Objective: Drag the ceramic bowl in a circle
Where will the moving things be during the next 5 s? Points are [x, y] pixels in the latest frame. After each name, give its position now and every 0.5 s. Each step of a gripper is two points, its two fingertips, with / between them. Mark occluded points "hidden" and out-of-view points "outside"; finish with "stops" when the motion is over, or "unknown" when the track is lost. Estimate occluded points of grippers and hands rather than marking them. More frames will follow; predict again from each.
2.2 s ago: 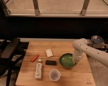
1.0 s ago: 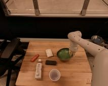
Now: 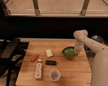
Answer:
green ceramic bowl: [70, 53] [68, 54] [67, 56] [66, 57] [65, 59] [64, 60] [63, 61] [63, 60] [63, 59] [64, 58] [64, 58]
robot's right gripper: [77, 56]/[77, 56] [83, 58]/[82, 58] [85, 62]/[85, 62] [82, 71]/[81, 71] [74, 70]/[73, 70] [72, 66]/[71, 66] [71, 63]/[71, 63] [72, 60]/[71, 60] [72, 56]/[72, 56] [72, 55]/[71, 55] [76, 54]/[75, 54]

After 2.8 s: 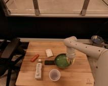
green ceramic bowl: [63, 61] [63, 60] [63, 60] [64, 59] [64, 58] [64, 57] [65, 56] [65, 56] [65, 55] [65, 54] [66, 54]
robot's right gripper: [71, 65]/[70, 65] [72, 61]/[71, 60] [72, 57]/[72, 57] [72, 55]/[71, 55] [74, 55]/[73, 54] [79, 54]/[78, 54] [83, 58]/[82, 58] [78, 57]/[77, 57] [75, 57]/[74, 57] [73, 56]/[73, 55] [73, 55]/[73, 55]

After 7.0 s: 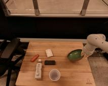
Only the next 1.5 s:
green ceramic bowl: [76, 55] [70, 55] [68, 55] [66, 54]
robot's right gripper: [83, 57]/[82, 57] [78, 56]/[77, 56] [74, 56]/[73, 56] [73, 55]/[72, 55]

